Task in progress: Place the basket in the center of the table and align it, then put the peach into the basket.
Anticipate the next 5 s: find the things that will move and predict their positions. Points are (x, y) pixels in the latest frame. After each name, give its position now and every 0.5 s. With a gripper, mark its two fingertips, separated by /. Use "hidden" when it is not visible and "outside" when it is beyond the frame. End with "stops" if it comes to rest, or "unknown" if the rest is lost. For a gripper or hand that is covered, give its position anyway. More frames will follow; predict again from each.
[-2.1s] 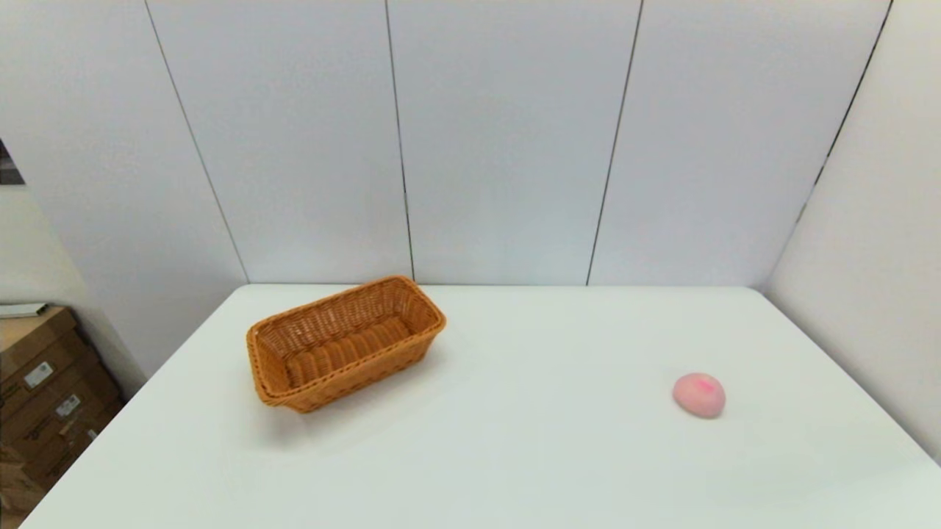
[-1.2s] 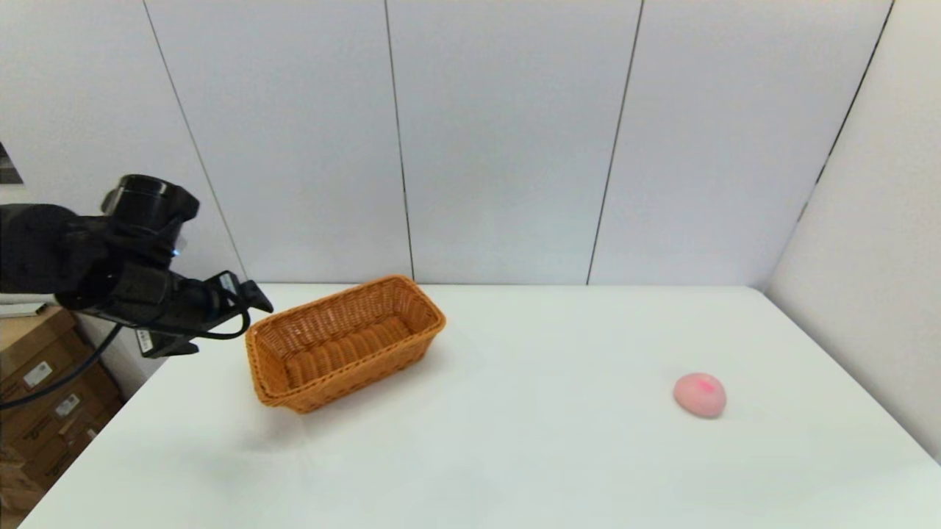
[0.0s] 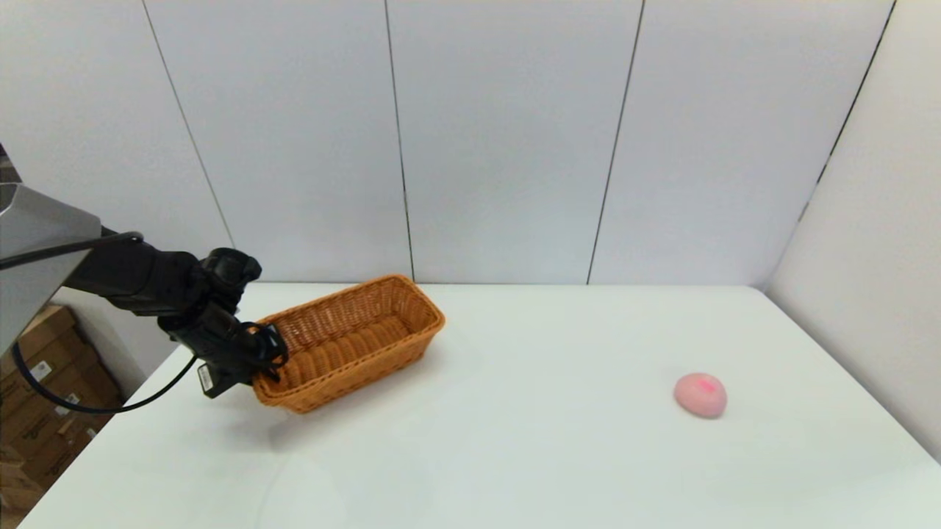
brown wicker basket: (347, 345) (355, 341) (402, 342) (499, 383) (525, 419) (529, 426) stops
robot's left gripper: (266, 389)/(275, 383) (280, 383)/(287, 378) (310, 370)/(318, 364) (399, 399)/(407, 396) (410, 424)/(433, 417) (375, 390)/(424, 376) (190, 356)/(272, 343) outside/(17, 517) outside outside outside
robot's right gripper: outside outside outside outside outside outside outside outside outside outside (922, 493)/(875, 405)

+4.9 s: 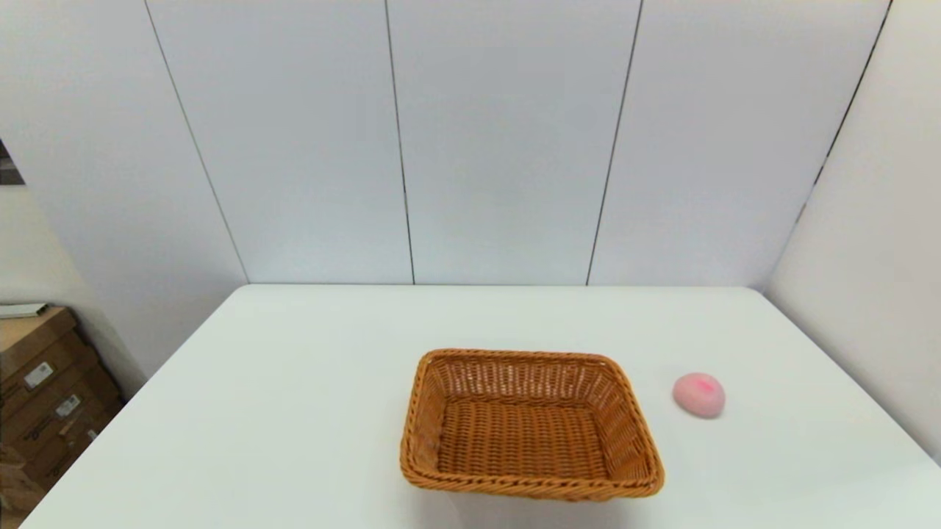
pink peach: (700, 395) (700, 395) (700, 395) (701, 395) (710, 395) (708, 366) (653, 360) (610, 397) (579, 423) stops
robot's right gripper: outside (772, 389)/(860, 386) (676, 357)/(741, 359) (684, 383)/(734, 387) (711, 390)/(714, 390) (712, 349)/(716, 349) (635, 353)/(638, 353) (564, 379)/(586, 375) (563, 363)/(610, 356) (619, 325)/(685, 319) (845, 346)/(939, 352)

